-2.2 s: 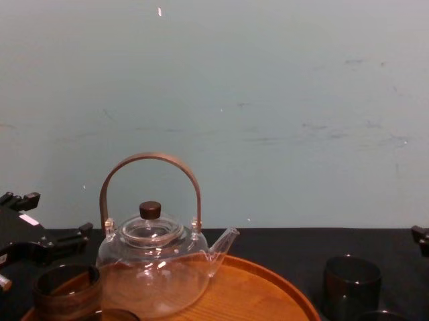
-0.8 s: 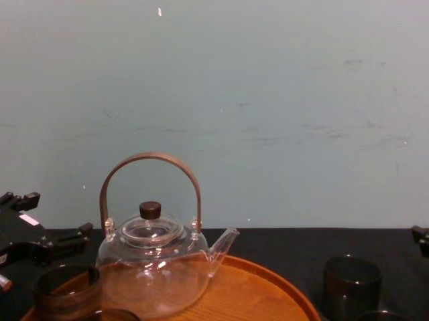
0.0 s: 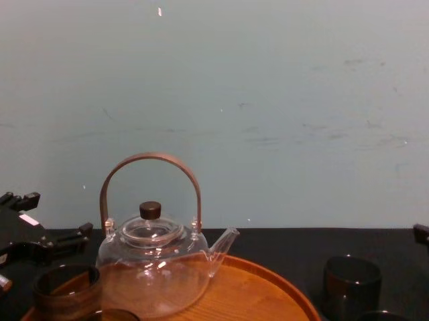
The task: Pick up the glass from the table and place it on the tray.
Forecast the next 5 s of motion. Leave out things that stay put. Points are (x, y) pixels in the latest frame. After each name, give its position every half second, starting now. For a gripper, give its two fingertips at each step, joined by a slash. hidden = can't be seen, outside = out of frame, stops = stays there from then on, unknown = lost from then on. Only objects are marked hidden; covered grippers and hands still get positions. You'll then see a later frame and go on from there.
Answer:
right gripper: (416, 231)/(428, 209) (423, 251)/(428, 227) outside outside outside outside (399, 320)/(420, 320) (387, 320)/(406, 316) (376, 320)/(393, 312) stops

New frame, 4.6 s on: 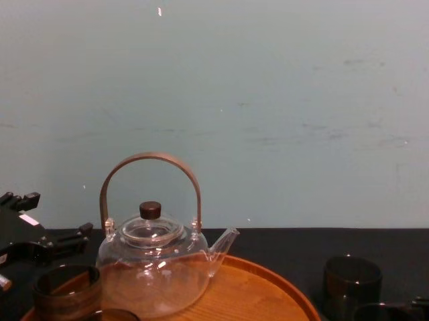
smoky glass cup: (383, 317) (383, 317) (366, 302) (349, 287) (298, 291) (238, 300) (225, 310) (222, 318) stops
right gripper: (373, 320)/(389, 312) (373, 320)/(389, 312) (355, 305)/(371, 282) (337, 289)/(352, 252) (284, 298)/(302, 257) (222, 314)/(245, 270) (208, 320)/(230, 290) (206, 320)/(228, 309) (206, 320)/(228, 318) (207, 320)/(230, 320) (208, 320)/(231, 320)

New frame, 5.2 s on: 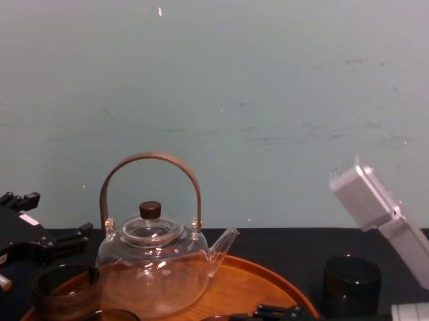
right gripper: (208, 320)/(231, 320) (238, 320)/(261, 316) (295, 320)/(318, 294) (351, 299)/(379, 263) (381, 276)/(417, 251) (387, 291)/(423, 269) (373, 302)/(406, 279) (353, 296)/(388, 273) (341, 295)/(376, 272) (332, 291)/(366, 268) (330, 290)/(361, 268)

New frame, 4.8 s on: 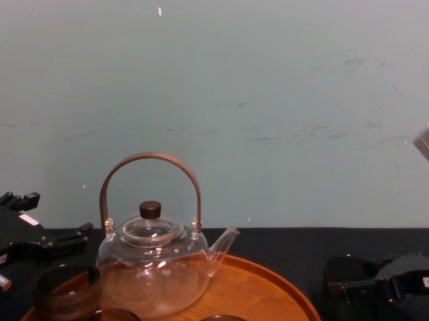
smoky glass cup: (352, 289) (351, 289) (352, 289) (352, 264) (334, 239) (292, 243) (267, 264) (260, 282) (259, 291) stops
right gripper: (328, 290)/(362, 267) (331, 290)/(361, 269) (332, 289)/(363, 269) (334, 263)/(365, 242) (317, 238)/(347, 215) (275, 242)/(304, 218) (252, 266)/(279, 238) (244, 288)/(270, 259) (242, 299)/(268, 269) (241, 304)/(268, 274) (241, 310)/(271, 275)

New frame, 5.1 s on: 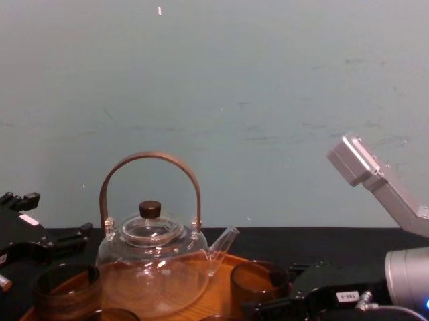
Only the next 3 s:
right gripper: (241, 312)/(271, 276) (249, 306)/(280, 273) (293, 292)/(320, 259) (335, 264)/(364, 235) (371, 229)/(413, 208) (387, 243)/(428, 221) (384, 251)/(428, 228)

